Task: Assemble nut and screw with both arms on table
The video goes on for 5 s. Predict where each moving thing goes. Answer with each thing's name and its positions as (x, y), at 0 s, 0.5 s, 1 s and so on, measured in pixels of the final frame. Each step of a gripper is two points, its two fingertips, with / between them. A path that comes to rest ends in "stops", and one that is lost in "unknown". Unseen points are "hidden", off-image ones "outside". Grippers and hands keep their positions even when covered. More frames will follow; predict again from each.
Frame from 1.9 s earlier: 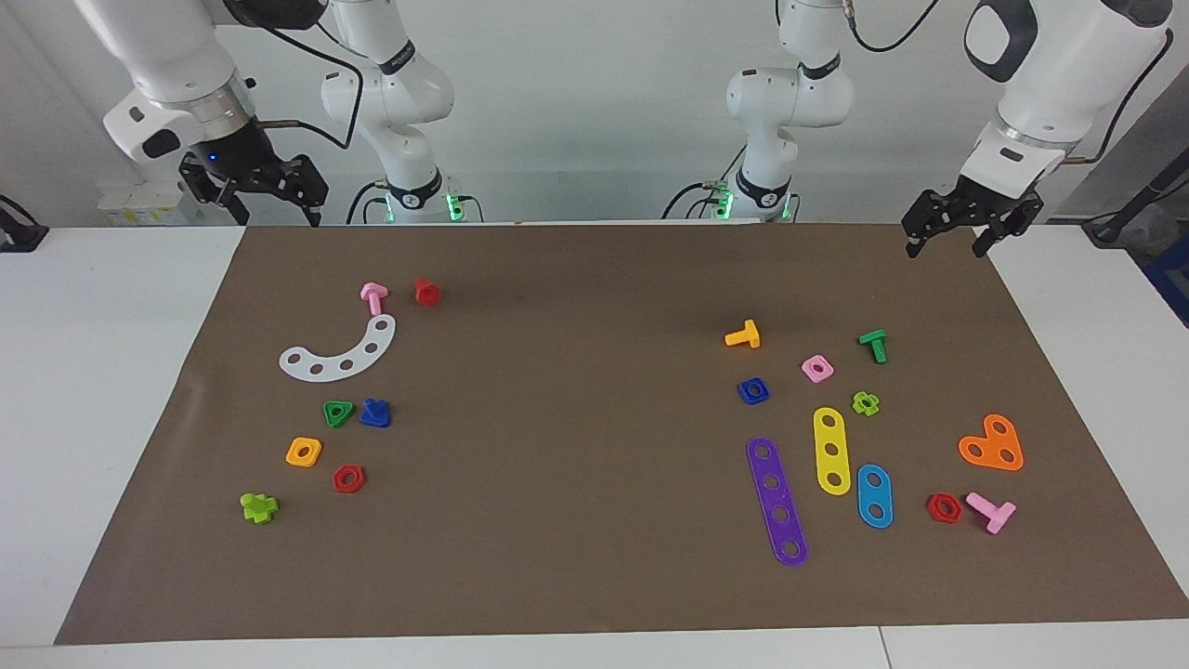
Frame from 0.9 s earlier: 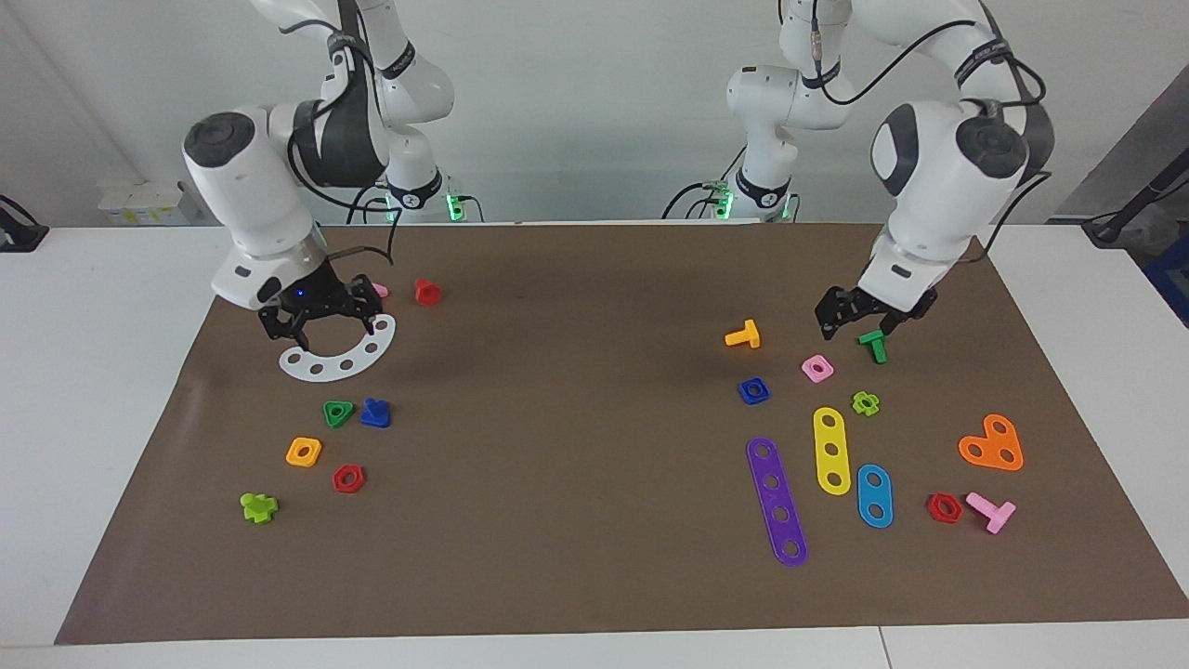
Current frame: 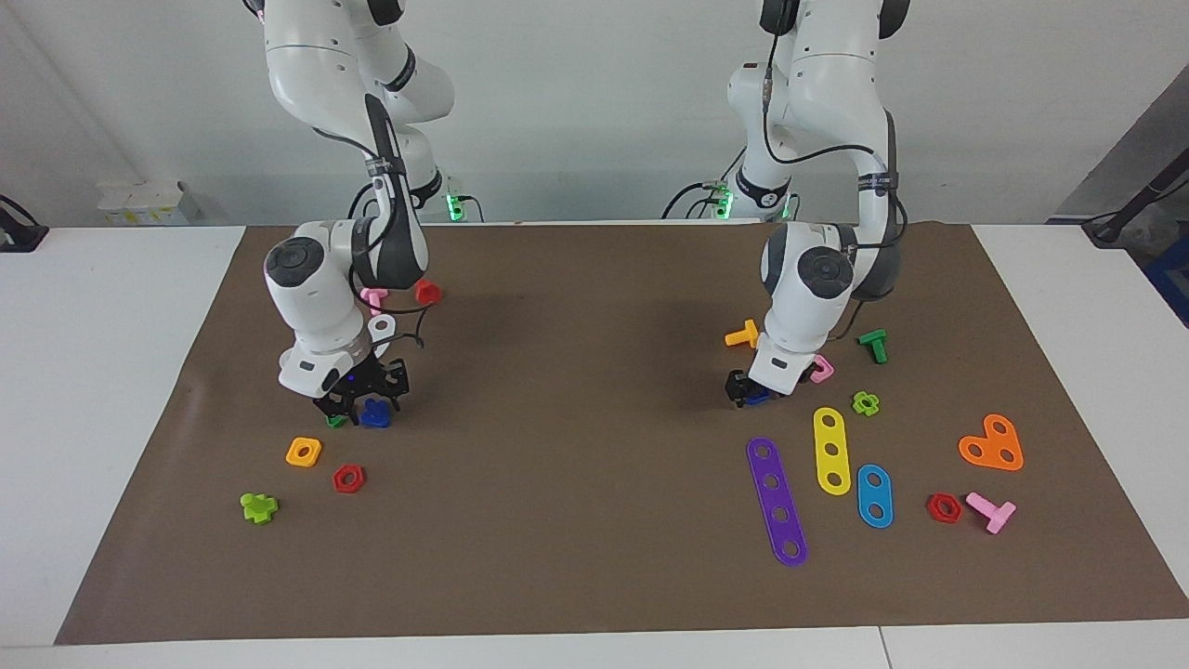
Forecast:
blue screw: (375, 413) (377, 413) (382, 411) (473, 411) (567, 411) (650, 411) stops
blue square nut: (752, 390) (754, 392) (754, 392) (769, 405) (785, 419) (798, 431) (789, 434) (751, 429) (687, 419) (661, 411) (653, 406)
robot's left gripper: (740, 404)/(779, 393) (738, 397)/(771, 389) (743, 395)/(765, 389) (754, 411)/(777, 405) (790, 431)/(813, 424) (784, 434)/(808, 426) (775, 434)/(798, 426) (744, 432)/(767, 426) (664, 419)/(689, 415) (648, 411)/(673, 408) (638, 405)/(663, 403)
robot's right gripper: (355, 421)/(395, 408) (367, 419)/(382, 414) (374, 416)/(385, 413) (516, 384)/(528, 383) (633, 398)/(644, 399) (645, 413)/(656, 413) (636, 414)/(650, 415) (580, 390)/(637, 394) (385, 327)/(451, 336) (251, 245)/(319, 252) (236, 199)/(303, 202)

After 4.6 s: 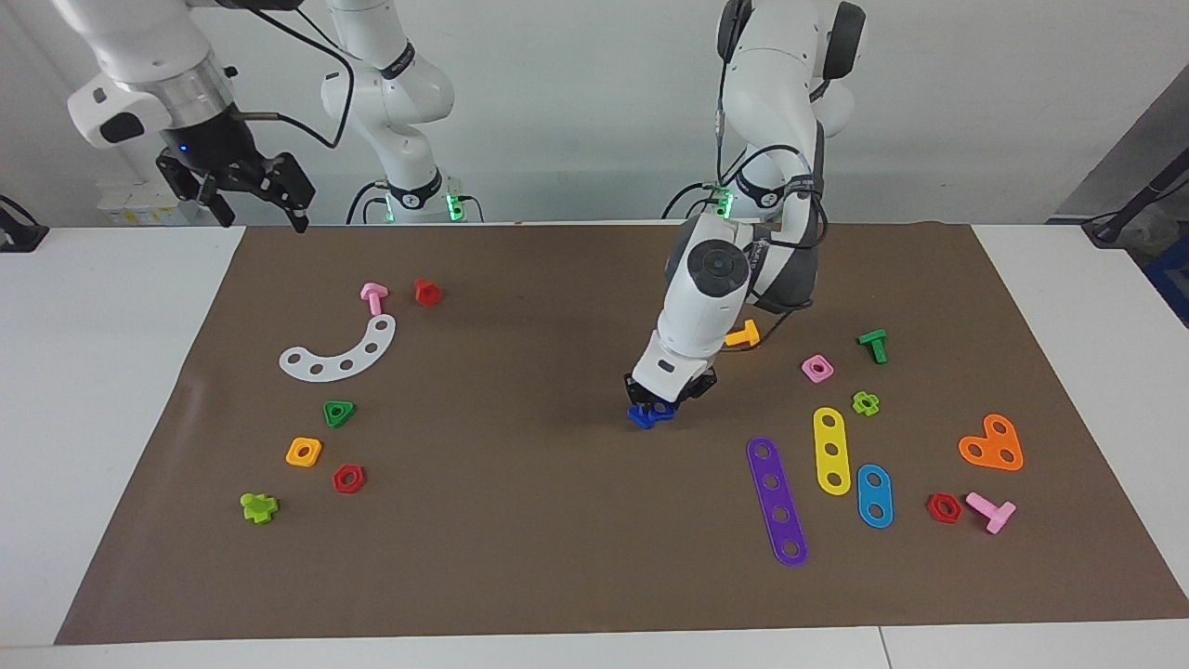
robot's left gripper: (646, 409)/(671, 406) (637, 405)/(662, 402) (634, 402)/(659, 399) (640, 405)/(664, 402) (644, 407)/(668, 404) (640, 406)/(664, 402) (636, 403)/(661, 400) (637, 402)/(660, 398) (633, 410)/(665, 404) (665, 422)/(716, 411) (848, 411)/(902, 409)

